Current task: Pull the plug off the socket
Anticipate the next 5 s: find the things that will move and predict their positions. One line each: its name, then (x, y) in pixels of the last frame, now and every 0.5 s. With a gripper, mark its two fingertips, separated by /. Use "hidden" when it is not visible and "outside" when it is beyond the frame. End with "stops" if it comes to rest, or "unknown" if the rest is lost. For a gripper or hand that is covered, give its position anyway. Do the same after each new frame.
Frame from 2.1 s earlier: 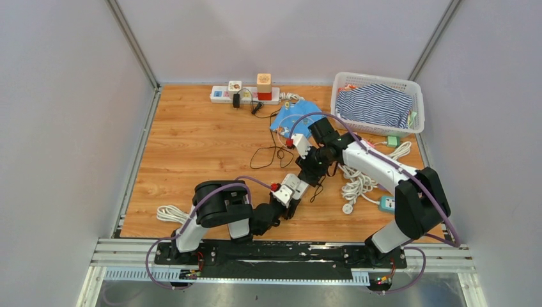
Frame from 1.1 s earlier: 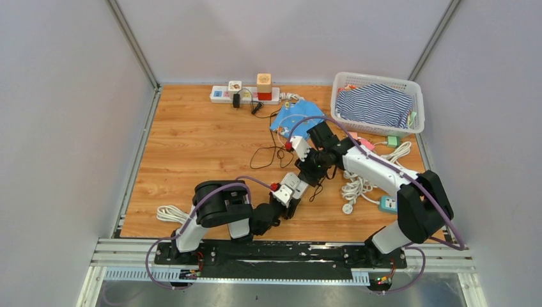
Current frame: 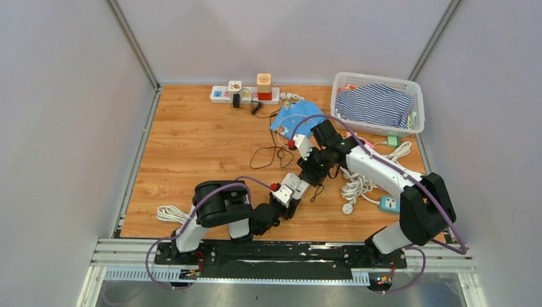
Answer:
black power adapter: (309, 176) (313, 174) (314, 173) (317, 169) (319, 164) (318, 165) (314, 178) (312, 190) stops
robot's left gripper: (291, 191)/(300, 198) (291, 191)/(300, 198) (288, 189)/(303, 200) (284, 190)/(302, 205) (284, 192)/(299, 211) (281, 186)/(292, 209) (288, 181)/(297, 206) (296, 175)/(301, 199) (301, 175)/(301, 190) (300, 177)/(303, 191) (301, 181)/(304, 193)
robot's right gripper: (310, 178)/(313, 172) (313, 177)/(316, 171) (314, 177)/(317, 172) (316, 175)/(319, 170) (323, 166)/(326, 161) (320, 168)/(323, 163) (316, 183)/(316, 176) (315, 194)/(313, 186) (312, 192)/(311, 185) stops

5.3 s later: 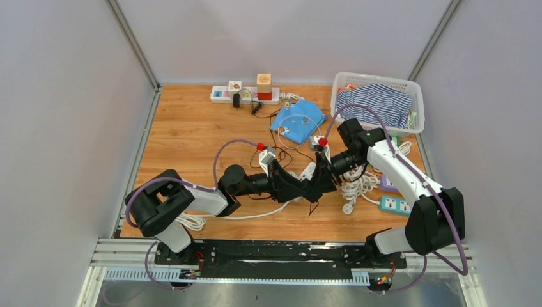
black power adapter: (310, 191) (307, 190) (295, 175) (267, 134) (233, 80) (198, 30) hidden hidden hidden hidden (176, 105)
robot's left gripper: (304, 184)/(306, 192) (305, 186)/(306, 191) (290, 172)/(291, 178) (273, 141)/(275, 147) (236, 85)/(240, 90) (188, 29)/(193, 31) outside outside (28, 9)/(46, 3) (146, 50)/(157, 47) (168, 100)/(175, 97)
robot's right gripper: (310, 193)/(308, 187) (311, 196)/(308, 185) (317, 195)/(314, 176) (321, 186)/(321, 167) stops

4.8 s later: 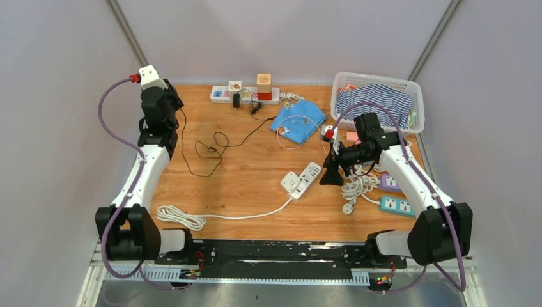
black power adapter: (175, 101) (178, 115) (180, 124) (181, 129) (181, 129) hidden (181, 129) stops
robot's left gripper: (165, 93)/(173, 90) (172, 113)/(177, 109) (174, 126)/(180, 119) (160, 123)/(171, 107) (169, 110)/(181, 96) (219, 130)/(235, 130) (239, 154)/(255, 161) (260, 172)/(272, 177) (277, 176)/(286, 178) (285, 177)/(292, 179) (288, 180)/(295, 182)

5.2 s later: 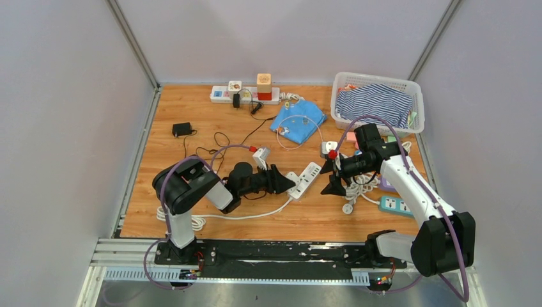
robot's left gripper: (289, 181)/(295, 183) (292, 181)/(294, 182) (291, 181)/(293, 183) (296, 179)/(297, 182) stops

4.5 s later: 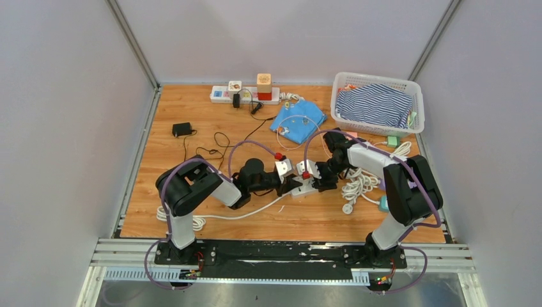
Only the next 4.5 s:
white plug adapter: (296, 181) (293, 179) (294, 184) (293, 184) (291, 184) (290, 184) (284, 181) (267, 166) (237, 143) (209, 135)
robot's left gripper: (302, 182)/(303, 185) (299, 177)/(300, 180) (301, 182)/(302, 185) (296, 181)/(297, 184) (299, 176)/(300, 179) (296, 184)/(296, 188) (289, 181)/(290, 184) (274, 168)/(276, 170) (240, 144)/(242, 145) (206, 133)/(208, 132)
robot's right gripper: (319, 190)/(315, 179) (318, 190)/(314, 178) (318, 191)/(314, 179) (315, 190)/(311, 178) (315, 190)/(312, 179) (315, 190)/(311, 178) (316, 193)/(310, 171) (318, 183)/(315, 158) (322, 196)/(320, 170) (321, 196)/(320, 169)

